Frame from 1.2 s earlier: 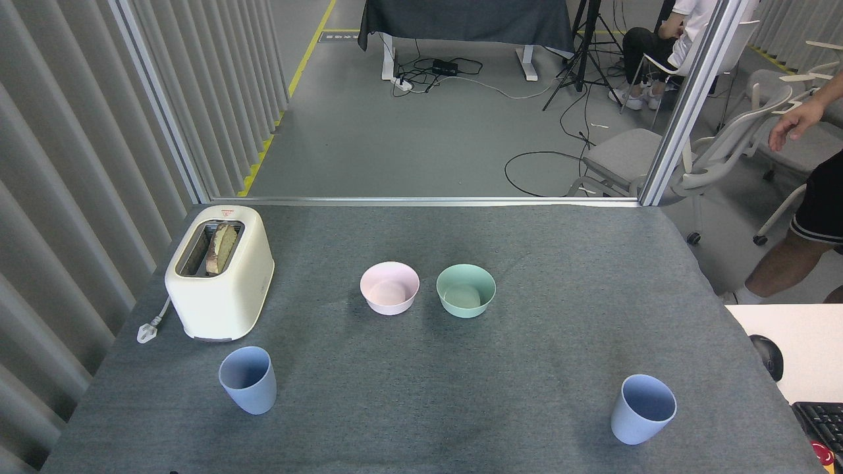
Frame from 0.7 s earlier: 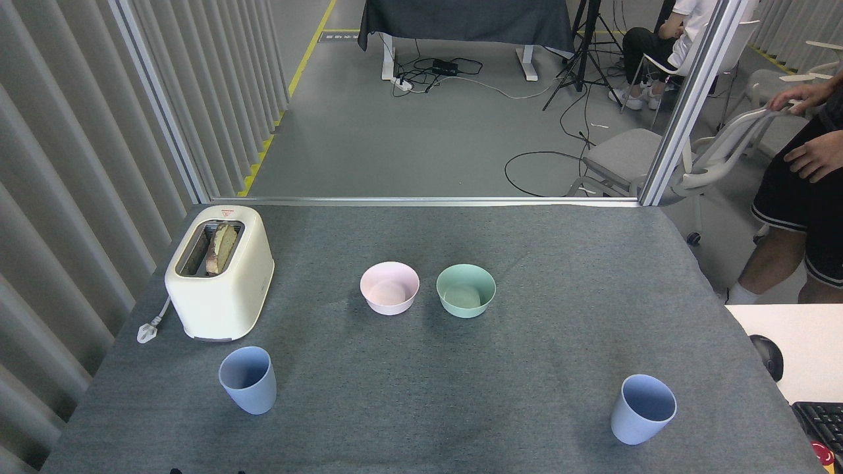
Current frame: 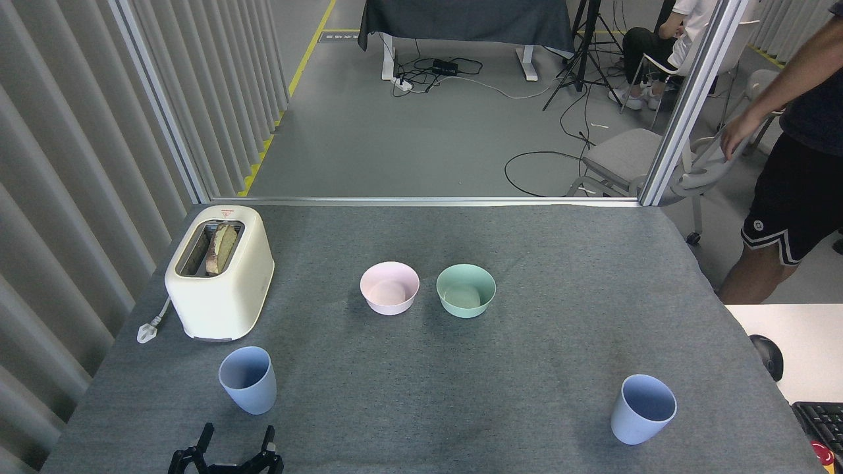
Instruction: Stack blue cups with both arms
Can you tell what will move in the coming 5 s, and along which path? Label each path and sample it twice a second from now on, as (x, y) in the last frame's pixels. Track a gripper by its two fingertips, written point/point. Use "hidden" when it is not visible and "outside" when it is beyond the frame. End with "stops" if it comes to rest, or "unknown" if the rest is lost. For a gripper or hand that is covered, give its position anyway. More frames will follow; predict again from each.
blue cup: (249, 379) (249, 379) (250, 378) (277, 379) (350, 389) (414, 412) stops
robot's left gripper: (223, 426)/(278, 431) (225, 405)/(279, 408) (234, 385)/(286, 387) (252, 369)/(279, 370) (369, 384)/(395, 397) (414, 403)/(445, 422) (402, 408)/(449, 438) (358, 446)/(408, 471) outside stops
robot's right gripper: outside outside outside outside outside outside outside outside (698, 463)/(636, 467) (673, 426)/(617, 432) (670, 407)/(614, 413)

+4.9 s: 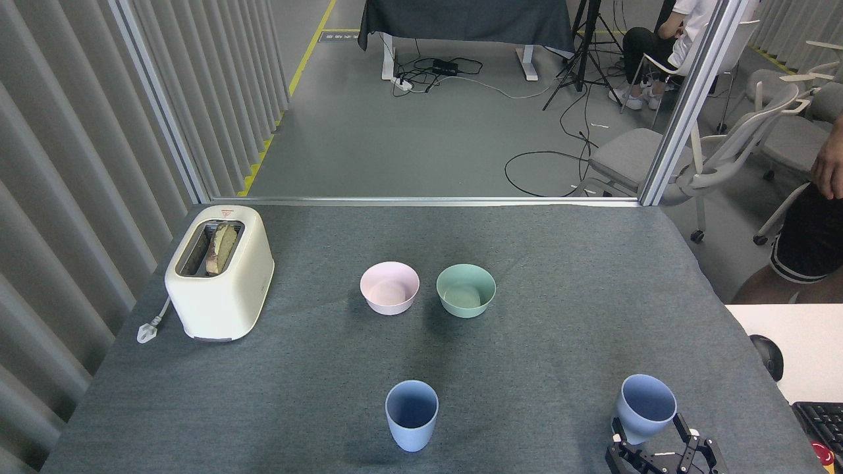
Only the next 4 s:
blue cup: (643, 408) (643, 408) (630, 390) (513, 346) (424, 348) (410, 370) (409, 378) (413, 386) (412, 399)
robot's right gripper: (671, 411)/(615, 417) (667, 395)/(613, 399) (655, 387)/(616, 389) (520, 304)/(483, 315) (428, 328)/(387, 350) (418, 347)/(377, 371) (417, 358)/(377, 383) (424, 364)/(382, 389) (428, 365)/(376, 396)

